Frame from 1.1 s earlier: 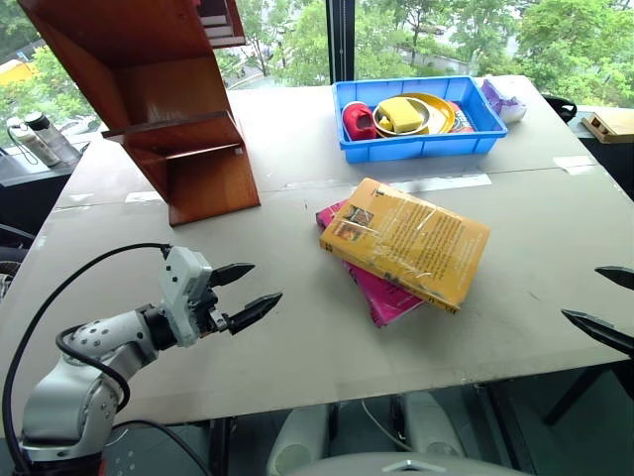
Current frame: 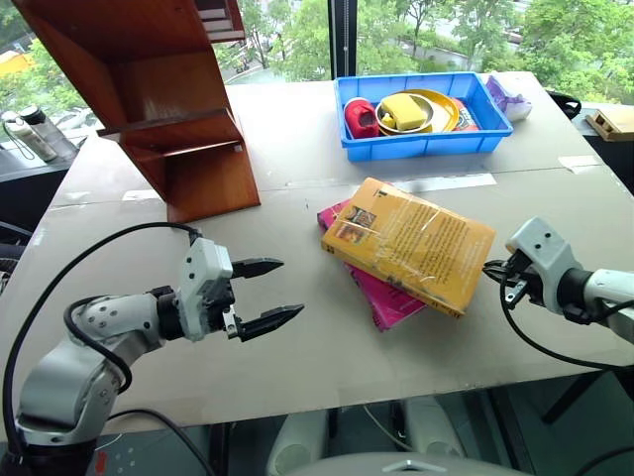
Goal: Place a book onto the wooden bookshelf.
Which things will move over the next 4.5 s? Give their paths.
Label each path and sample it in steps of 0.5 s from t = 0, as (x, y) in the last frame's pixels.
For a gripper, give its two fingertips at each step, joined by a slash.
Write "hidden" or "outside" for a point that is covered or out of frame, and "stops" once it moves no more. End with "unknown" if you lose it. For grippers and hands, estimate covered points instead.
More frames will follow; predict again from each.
yellow book: (408, 246) (366, 234) (358, 230) (362, 229) (361, 221) (339, 174) (307, 15) (172, 59) (180, 86) (180, 93)
left gripper: (284, 263)/(304, 306) (277, 270)/(300, 311) (277, 265)/(300, 282) (316, 262)/(323, 248) (339, 240)/(346, 217) (323, 198)/(325, 184) (313, 53)/(321, 30) (177, 66)/(175, 35) (186, 88)/(181, 58) (185, 93)/(178, 54)
right gripper: (483, 264)/(481, 269) (433, 257)/(431, 263) (464, 243)/(452, 267) (503, 248)/(478, 304) (498, 247)/(471, 305) (491, 211)/(461, 267) (506, 128)/(470, 179) (526, 104)/(489, 155) (520, 120)/(489, 176) (521, 125)/(489, 179)

